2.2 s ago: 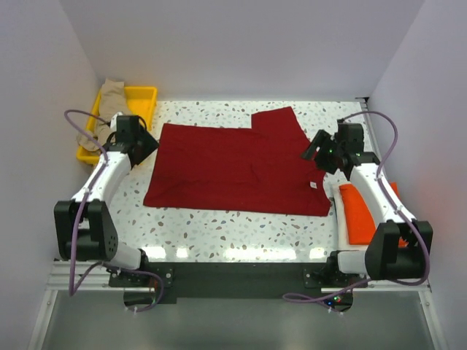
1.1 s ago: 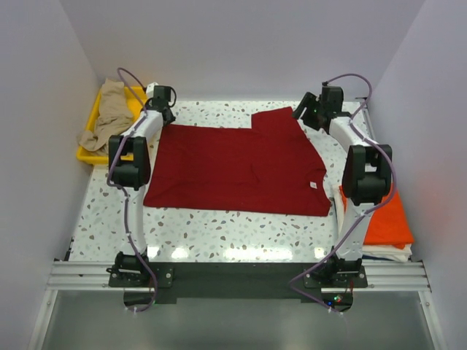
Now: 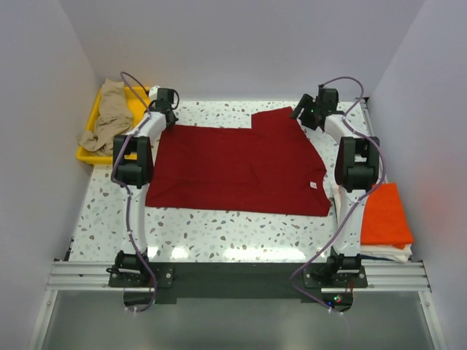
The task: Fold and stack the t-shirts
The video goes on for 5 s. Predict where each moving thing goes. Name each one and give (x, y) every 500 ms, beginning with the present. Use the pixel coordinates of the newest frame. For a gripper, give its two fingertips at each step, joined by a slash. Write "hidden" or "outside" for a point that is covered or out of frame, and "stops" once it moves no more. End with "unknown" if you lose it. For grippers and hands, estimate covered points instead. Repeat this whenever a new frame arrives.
robot's left gripper: (168, 123)/(168, 123) (169, 121)/(169, 121) (170, 120)/(170, 120) (170, 120)/(170, 120) (169, 120)/(169, 120) (163, 120)/(163, 120) (158, 125)/(158, 125) (158, 122)/(161, 120) (172, 125)/(177, 122) (172, 122)/(177, 119) (174, 122)/(178, 120)
robot's right gripper: (291, 116)/(302, 123) (294, 118)/(304, 124) (294, 115)/(302, 119) (291, 117)/(293, 118) (296, 120)/(296, 120) (304, 114)/(304, 114) (308, 128)/(308, 128) (311, 134)/(311, 134) (307, 132)/(307, 132) stops

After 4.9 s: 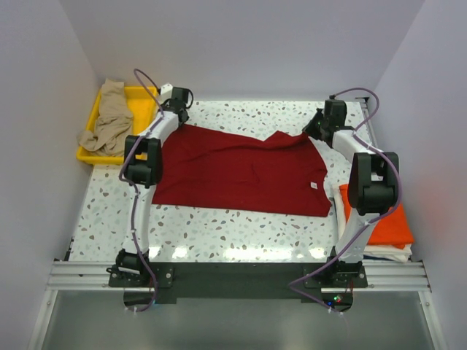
dark red t-shirt: (237, 171) (237, 171) (237, 170) (238, 169) (237, 174) (238, 178) stops
robot's left gripper: (174, 122)/(179, 119) (175, 121)/(175, 121) (171, 116)/(171, 116) (161, 124)/(161, 124) (156, 129)/(156, 129) (155, 142)/(155, 142) (153, 152)/(153, 152) (154, 161)/(154, 161) (154, 164)/(154, 164) (150, 161)/(156, 155) (163, 157)/(171, 151)
robot's right gripper: (304, 130)/(304, 130) (304, 129)/(304, 129) (308, 125)/(308, 125) (312, 125)/(312, 125) (313, 140)/(313, 140) (313, 150)/(313, 150) (312, 164)/(312, 164) (309, 172)/(309, 172) (308, 176)/(308, 176) (305, 168)/(312, 173) (282, 152)/(290, 155)

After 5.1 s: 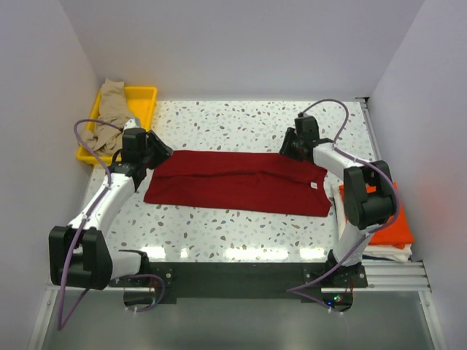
robot's left gripper: (163, 156)/(171, 150) (164, 157)/(174, 153) (165, 160)/(174, 157) (166, 161)/(175, 157) (168, 163)/(177, 159) (169, 167)/(178, 164) (173, 170)/(182, 167) stops
robot's right gripper: (281, 152)/(289, 155) (274, 156)/(284, 158) (279, 157)/(279, 157) (283, 161)/(283, 161) (273, 185)/(273, 185) (266, 189)/(268, 190) (269, 182)/(277, 183) (269, 189)/(278, 190) (272, 190)/(273, 190) (266, 192)/(267, 192) (259, 193)/(259, 193)

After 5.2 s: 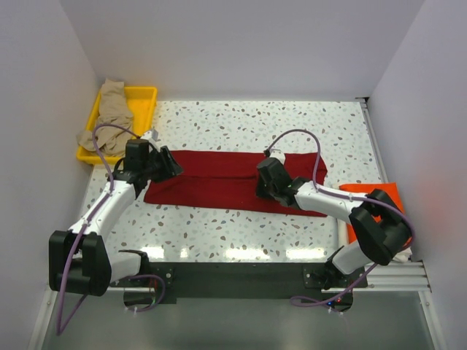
dark red t-shirt: (239, 181) (239, 181) (239, 181) (239, 181) (239, 180) (239, 179) (237, 177) (234, 176) stops
robot's left gripper: (173, 173)/(182, 170) (174, 177)/(183, 173) (185, 181)/(193, 178) (190, 187)/(197, 184) (187, 181)/(194, 178) (197, 185)/(201, 184) (204, 192)/(207, 192) (223, 214)/(227, 214) (262, 207)/(265, 207) (236, 180)/(241, 181) (220, 198)/(222, 198)
robot's right gripper: (256, 189)/(256, 190) (253, 192)/(259, 192) (280, 172)/(289, 174) (286, 192)/(295, 195) (289, 182)/(298, 186) (285, 186)/(294, 190) (281, 171)/(290, 174) (274, 142)/(284, 143) (267, 130)/(278, 129) (264, 131)/(280, 131) (265, 135)/(273, 137)

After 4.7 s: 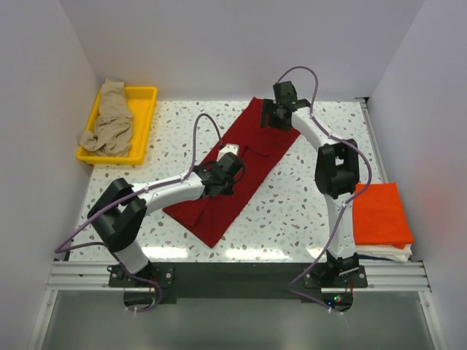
dark red t-shirt: (232, 173) (234, 175) (251, 180) (258, 182) (258, 182) (258, 182) (258, 182) (257, 183) (256, 185) stops
robot's left gripper: (225, 186)/(228, 187) (225, 202)/(227, 203) (254, 212)/(257, 213) (263, 209)/(269, 210) (222, 208)/(231, 208) (214, 229)/(225, 230) (218, 236)/(224, 237) (219, 239)/(219, 239) (216, 241)/(216, 241) stops
robot's right gripper: (262, 126)/(278, 128) (265, 137)/(272, 140) (268, 138)/(275, 139) (264, 134)/(277, 135) (271, 144)/(284, 146) (271, 222)/(284, 223) (274, 241)/(286, 243) (271, 248)/(281, 250) (271, 253)/(279, 255) (273, 260)/(277, 261) (283, 261)/(283, 261)

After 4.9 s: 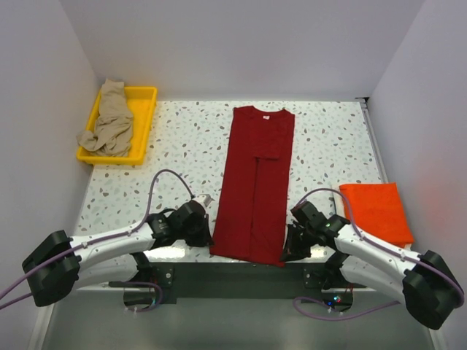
dark red t-shirt: (255, 187) (255, 188) (255, 188) (252, 188) (251, 189) (251, 189) (251, 189) (251, 189) (252, 189) (253, 187) (256, 177)
robot's left gripper: (213, 243)/(213, 243) (212, 245)/(213, 245) (209, 239)/(213, 240) (211, 238)/(215, 238) (210, 239)/(214, 239) (207, 238)/(215, 239) (202, 239)/(212, 239) (200, 243)/(209, 243) (206, 246)/(206, 246) (212, 250)/(212, 250) (228, 222)/(228, 222)
robot's right gripper: (281, 261)/(281, 261) (281, 258)/(288, 260) (267, 228)/(270, 229) (250, 236)/(253, 236) (247, 236)/(250, 237) (257, 230)/(262, 230) (274, 258)/(283, 259) (268, 266)/(277, 269) (268, 265)/(272, 267) (278, 260)/(278, 260) (276, 235)/(276, 235)

